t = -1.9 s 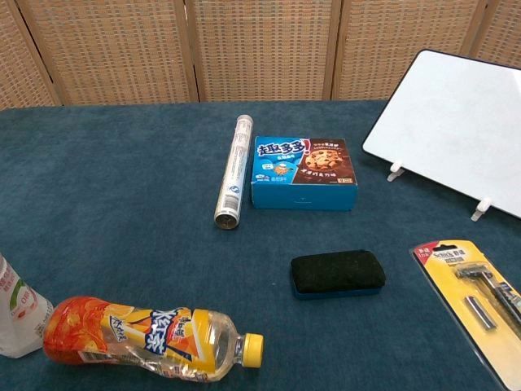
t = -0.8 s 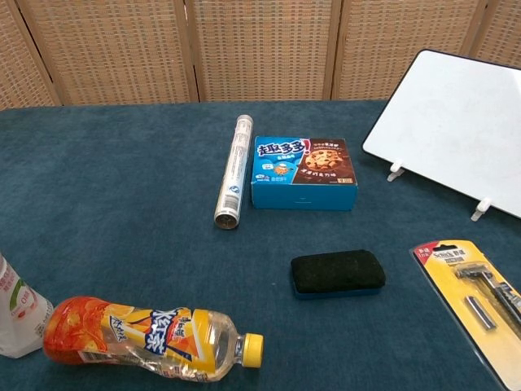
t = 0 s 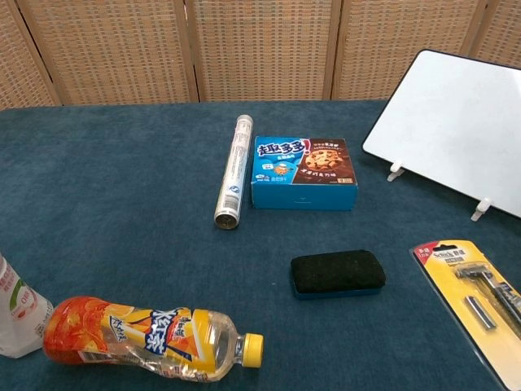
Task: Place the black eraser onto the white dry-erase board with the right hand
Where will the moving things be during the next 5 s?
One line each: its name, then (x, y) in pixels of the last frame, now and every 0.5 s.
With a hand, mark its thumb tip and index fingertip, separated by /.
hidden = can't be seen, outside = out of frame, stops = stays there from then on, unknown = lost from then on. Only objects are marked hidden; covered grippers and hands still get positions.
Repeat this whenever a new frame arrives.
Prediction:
right robot hand: outside (498, 229)/(444, 134) (443, 266)/(387, 169) (411, 275)/(361, 189) (383, 283)/(343, 209) (363, 284)/(331, 222) (357, 281)/(331, 224) (374, 279)/(351, 225) (366, 291)/(347, 232) (352, 296)/(333, 237) (341, 304)/(324, 245)

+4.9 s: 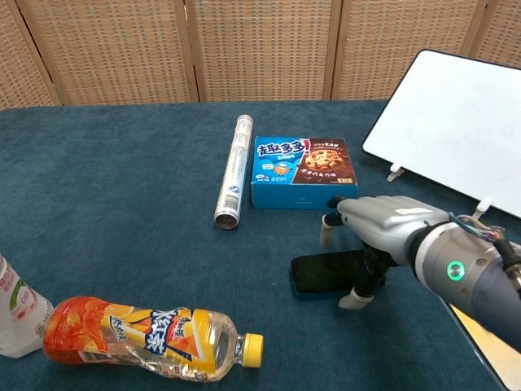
black eraser: (338, 274) (338, 274) (338, 274) (338, 275) (342, 272) (362, 233) (424, 160) (488, 119) (504, 107) (504, 103) (506, 108)
right robot hand: (342, 304)/(324, 244) (338, 303)/(322, 248) (333, 300)/(320, 252) (329, 297)/(320, 255) (332, 291)/(324, 252) (351, 250)/(344, 213) (411, 174)/(412, 137) (475, 135)/(482, 98) (490, 125)/(501, 87) (490, 120)/(501, 84) (493, 123)/(505, 89)

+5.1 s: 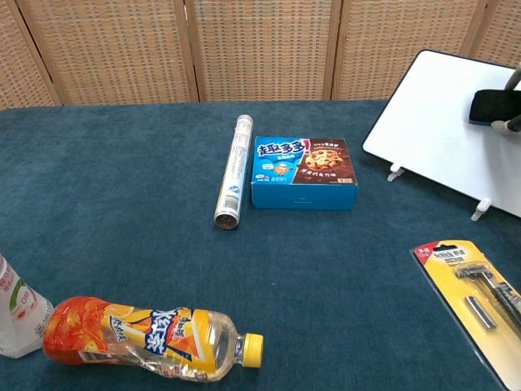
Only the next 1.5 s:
right robot hand: (493, 125)/(506, 90) (492, 126)/(513, 68) (498, 127)/(519, 72) (514, 122)/(519, 69)

